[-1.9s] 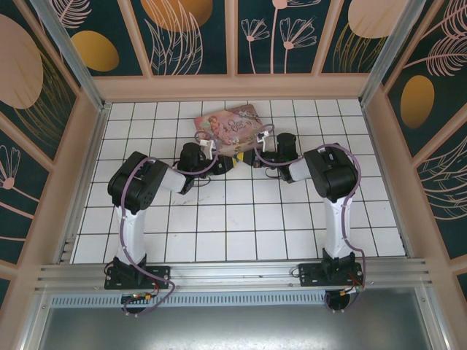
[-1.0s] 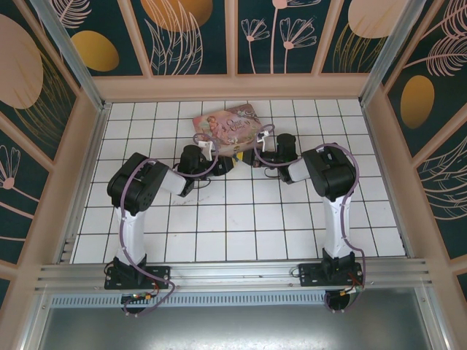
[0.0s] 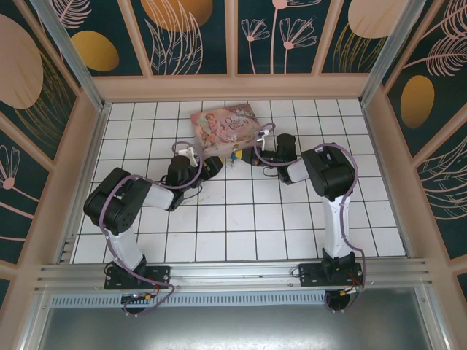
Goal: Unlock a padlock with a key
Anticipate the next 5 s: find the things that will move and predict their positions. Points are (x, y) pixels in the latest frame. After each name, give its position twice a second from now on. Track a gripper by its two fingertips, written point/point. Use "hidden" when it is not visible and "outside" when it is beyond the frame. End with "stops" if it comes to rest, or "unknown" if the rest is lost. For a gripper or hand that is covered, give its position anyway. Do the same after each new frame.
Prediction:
robot's left gripper: (214, 162)/(222, 157) (222, 165)/(227, 160) (224, 162)/(228, 158) (226, 160)/(229, 156) (229, 161)/(231, 159) (227, 163)/(230, 159) (223, 162)/(226, 158) (224, 161)/(225, 159) (225, 159)/(225, 159) stops

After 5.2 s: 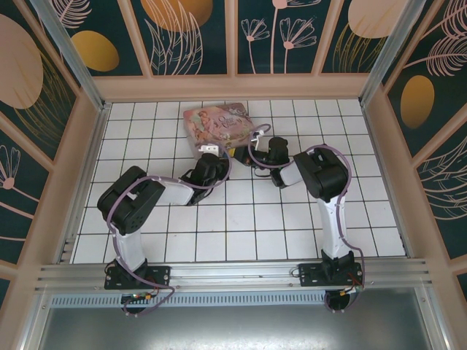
pink illustrated box: (219, 130) (216, 131) (214, 134) (214, 137) (216, 139) (216, 140) (218, 140) (219, 139) (220, 138) (223, 137) (225, 136)
small blue padlock: (226, 153) (225, 155) (225, 157) (225, 162) (227, 165) (228, 164) (231, 164) (232, 162) (234, 160) (238, 159) (240, 156)
small silver keys: hidden (224, 163) (225, 165) (224, 169) (224, 173) (225, 173) (228, 172) (229, 170) (232, 168) (236, 166) (238, 164)
robot's left gripper: (221, 158)/(227, 158) (217, 160)/(223, 157) (217, 161)/(222, 157) (215, 162)/(221, 157) (211, 136)/(222, 131) (190, 140)/(207, 138) (190, 144)/(206, 143) (192, 144)/(206, 143) (194, 143)/(208, 142) (197, 142)/(209, 141) (199, 140)/(211, 140)
robot's right gripper: (229, 150)/(229, 150) (227, 152)/(227, 152) (227, 158)/(227, 158) (228, 160)/(228, 160) (229, 160)/(230, 161) (232, 160)/(232, 160) (235, 160)/(235, 160) (237, 158)/(237, 158) (241, 157)/(241, 157) (244, 155)/(244, 155) (246, 152)/(247, 152)

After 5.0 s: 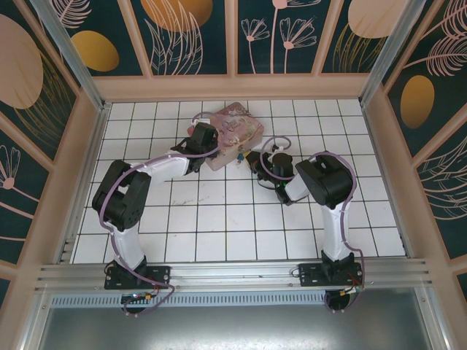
small blue padlock: (240, 156) (246, 154) (244, 154) (244, 155) (244, 154) (244, 154) (247, 153) (249, 152) (249, 151) (248, 149) (248, 146)
robot's right gripper: (247, 152)/(247, 152) (257, 147)/(257, 147) (261, 145)/(261, 145) (245, 157)/(250, 160) (243, 154)/(250, 155) (243, 153)/(245, 154) (247, 155)/(250, 156) (249, 157)/(249, 157) (249, 156)/(249, 156) (247, 153)/(247, 153) (247, 150)/(247, 150)

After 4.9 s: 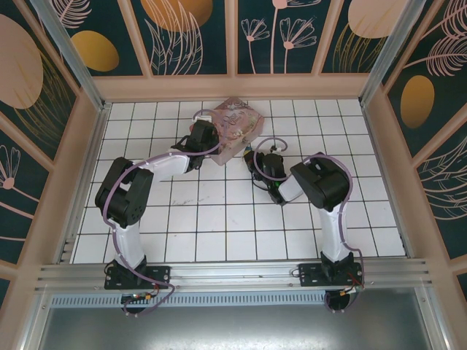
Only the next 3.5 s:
small blue padlock: (248, 147) (251, 138) (253, 146) (240, 166) (239, 182) stops
small silver keys: hidden hidden hidden (237, 176) (234, 190) stops
robot's left gripper: (205, 137)/(214, 137) (206, 136)/(215, 136) (206, 136)/(219, 136) (203, 144)/(221, 145) (191, 135)/(212, 132) (141, 136)/(171, 130) (120, 162)/(147, 154) (118, 164)/(144, 157)
robot's right gripper: (247, 151)/(247, 151) (249, 141)/(249, 141) (257, 146)/(257, 147) (236, 175)/(236, 175) (238, 171)/(249, 180) (304, 123)/(325, 138) (330, 142)/(355, 153) (327, 162)/(352, 171)

